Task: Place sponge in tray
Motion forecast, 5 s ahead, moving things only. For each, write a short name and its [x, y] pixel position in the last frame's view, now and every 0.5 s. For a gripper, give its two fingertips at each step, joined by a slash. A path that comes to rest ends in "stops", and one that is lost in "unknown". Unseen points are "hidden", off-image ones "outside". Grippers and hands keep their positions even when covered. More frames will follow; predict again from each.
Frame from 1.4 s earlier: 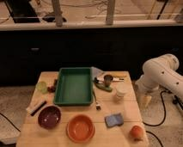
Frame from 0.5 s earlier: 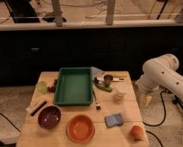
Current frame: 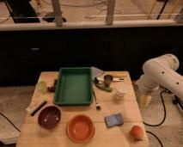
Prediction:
robot's right gripper: [143, 106]/[137, 85] [143, 111]/[136, 90] [141, 114]/[132, 92] [137, 118]/[127, 96] [130, 121]/[119, 99] [126, 122]/[115, 102] [125, 124]/[113, 104] [124, 125]/[112, 106] [123, 126]/[111, 108] [123, 127]/[111, 110] [123, 129]/[110, 111]

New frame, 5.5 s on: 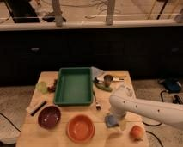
blue sponge: [114, 120] [114, 120] [114, 120] [114, 120] [115, 122] [117, 122] [117, 120] [116, 116] stops
robot's right gripper: [123, 129]/[110, 112] [124, 129]/[111, 113] [124, 130]/[111, 113] [123, 128]/[114, 115] [122, 125]/[117, 118] [121, 121]/[120, 119] [122, 119]/[120, 116] [125, 122]/[116, 109] [126, 120]/[114, 104] [122, 114]/[115, 105] [124, 120]/[112, 104]

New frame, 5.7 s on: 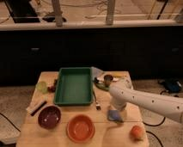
blue sponge: [116, 116] [115, 116] [114, 116] [113, 116] [111, 116] [110, 115] [111, 116] [112, 116] [110, 113] [109, 111] [108, 108]
robot's right gripper: [124, 120]/[111, 105] [124, 120]/[111, 106] [124, 121]/[111, 107] [122, 120]/[112, 109] [122, 120]/[112, 108] [120, 117]/[114, 111] [118, 114]/[116, 111] [120, 115]/[113, 108] [120, 113]/[112, 104] [118, 110]/[112, 103] [118, 108]/[110, 100]

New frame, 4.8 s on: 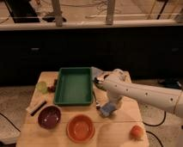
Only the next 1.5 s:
blue sponge: [108, 109] [108, 107] [108, 105] [108, 105]
robot's right gripper: [118, 109]/[110, 101] [119, 108]/[109, 99] [116, 105]/[110, 98] [117, 105]/[108, 96]

